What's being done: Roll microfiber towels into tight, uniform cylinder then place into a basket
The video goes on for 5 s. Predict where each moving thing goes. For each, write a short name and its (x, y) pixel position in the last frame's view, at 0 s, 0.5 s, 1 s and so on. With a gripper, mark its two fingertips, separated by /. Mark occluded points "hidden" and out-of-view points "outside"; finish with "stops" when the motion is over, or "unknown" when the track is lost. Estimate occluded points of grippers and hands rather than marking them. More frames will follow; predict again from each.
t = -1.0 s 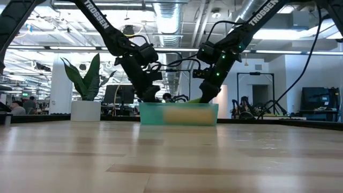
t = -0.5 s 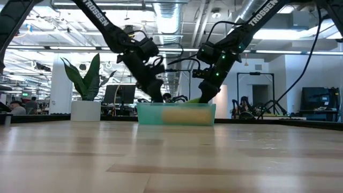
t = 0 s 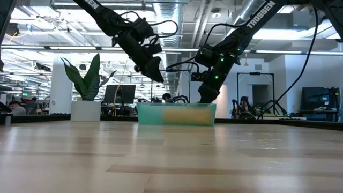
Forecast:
robot's left gripper: (160, 82)/(163, 82) (159, 80)/(162, 79) (143, 71)/(145, 69) (120, 59)/(119, 53) (96, 40)/(89, 32) (88, 30)/(80, 22) (90, 36)/(82, 29) (93, 42)/(88, 36) (94, 49)/(89, 44) stops
robot's right gripper: (199, 110)/(200, 109) (202, 102)/(204, 100) (209, 82)/(211, 82) (219, 67)/(220, 68) (225, 48)/(224, 51) (235, 39)/(233, 44) (241, 59)/(239, 63) (251, 57)/(248, 63) (258, 61)/(256, 66) (261, 65)/(258, 71) (258, 70)/(258, 75)

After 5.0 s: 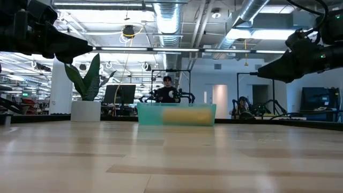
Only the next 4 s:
robot's right gripper: (258, 70)/(258, 75) (262, 53)/(259, 60) (265, 49)/(261, 56) (264, 52)/(261, 58) stops

